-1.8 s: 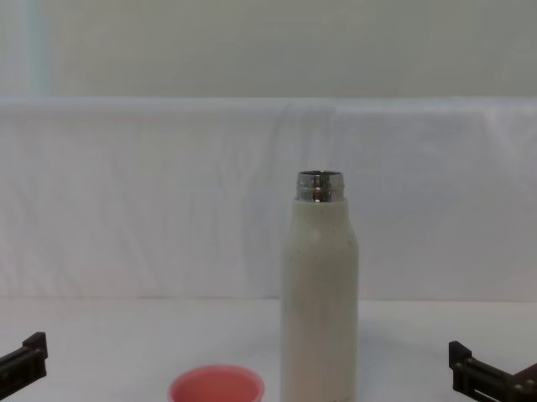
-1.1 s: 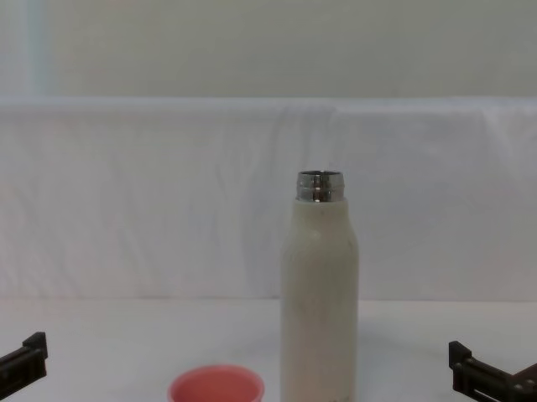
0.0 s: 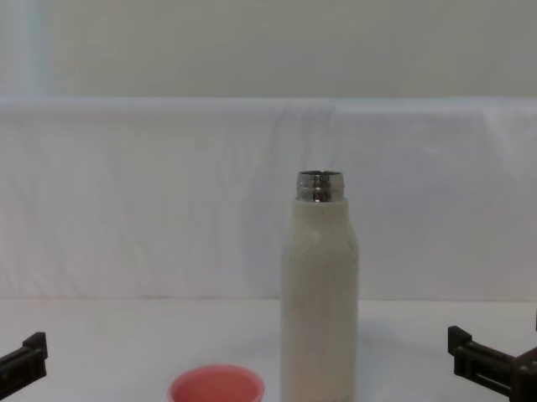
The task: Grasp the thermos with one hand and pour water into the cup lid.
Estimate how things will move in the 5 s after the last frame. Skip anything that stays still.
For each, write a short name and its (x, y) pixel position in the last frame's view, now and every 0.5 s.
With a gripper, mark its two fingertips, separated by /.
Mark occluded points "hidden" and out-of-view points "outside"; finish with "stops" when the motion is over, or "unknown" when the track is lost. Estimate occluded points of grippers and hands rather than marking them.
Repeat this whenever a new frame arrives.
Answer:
robot's right gripper: (451, 327)/(535, 314) (436, 306)/(511, 295) (376, 317)/(443, 301) (339, 324)/(404, 305) (319, 321)/(383, 303) (308, 315)/(371, 299) (297, 303)/(360, 289) (289, 295)/(352, 283) (283, 289)/(345, 278) (278, 285)/(340, 274) (274, 282)/(335, 273)

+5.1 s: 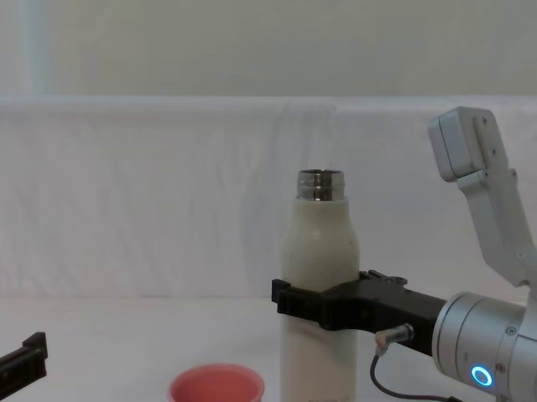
white thermos bottle: (320, 301) (317, 300) (315, 300) (316, 300) (326, 300) (349, 290) (362, 293) (353, 304) (347, 318) (348, 326) (351, 333)
robot's right gripper: (273, 282)/(334, 273) (270, 284)/(331, 276) (268, 286)/(329, 278) (270, 286)/(329, 278) (275, 288)/(334, 278) (304, 276)/(364, 254) (314, 301)/(369, 255) (308, 321)/(355, 259) (305, 345)/(341, 272) (315, 353)/(347, 277) (321, 360)/(348, 280)

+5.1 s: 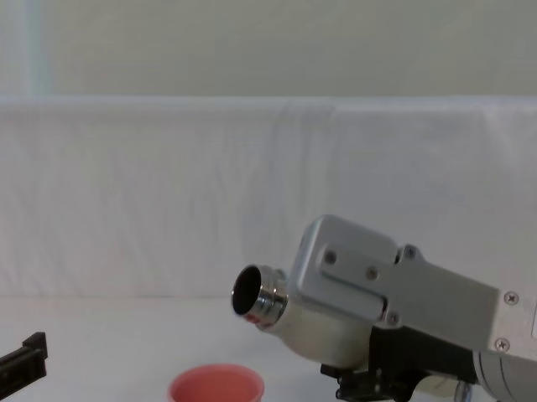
robot's right gripper: (321, 363)/(347, 282) (321, 368)/(340, 284) (324, 368)/(340, 285) (332, 369)/(346, 286) (332, 368)/(344, 284) (330, 365)/(339, 281) (332, 363)/(340, 278) (332, 363)/(338, 279) (331, 361)/(335, 277) stops

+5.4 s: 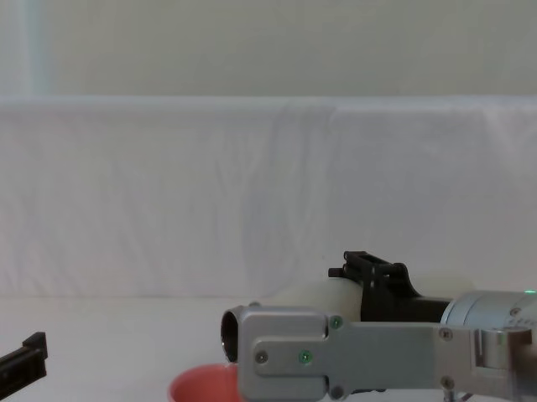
white thermos bottle: (348, 326) (349, 326) (351, 323) (352, 322) (352, 322) (353, 321) (353, 320) (353, 318) (356, 308) (363, 292) (371, 277)
robot's right gripper: (331, 358)/(332, 274) (332, 358)/(333, 274) (334, 355)/(334, 272) (335, 354)/(335, 270) (337, 354)/(336, 271) (337, 351)/(336, 268) (337, 351)/(335, 268) (336, 352)/(335, 269) (334, 336)/(344, 253) (347, 291)/(383, 216) (346, 262)/(403, 213)

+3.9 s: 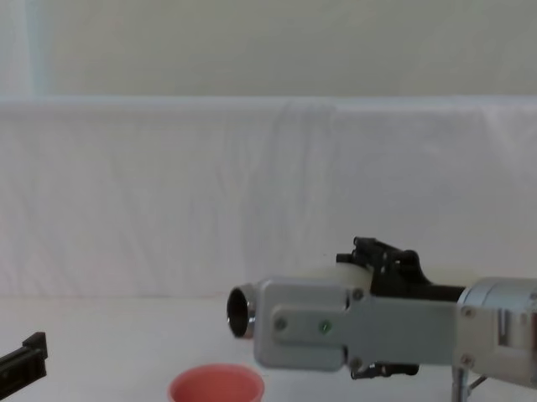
white thermos bottle: (354, 312) (362, 296) (370, 280) (378, 264) (362, 273) (346, 282) (335, 291) (338, 298) (340, 303) stops
robot's right gripper: (334, 343)/(340, 260) (343, 298)/(374, 221) (348, 266)/(402, 212) (327, 257)/(389, 228) (304, 265)/(366, 249) (287, 273)/(349, 262) (288, 279)/(350, 270) (290, 287)/(353, 278) (292, 291)/(354, 283) stops

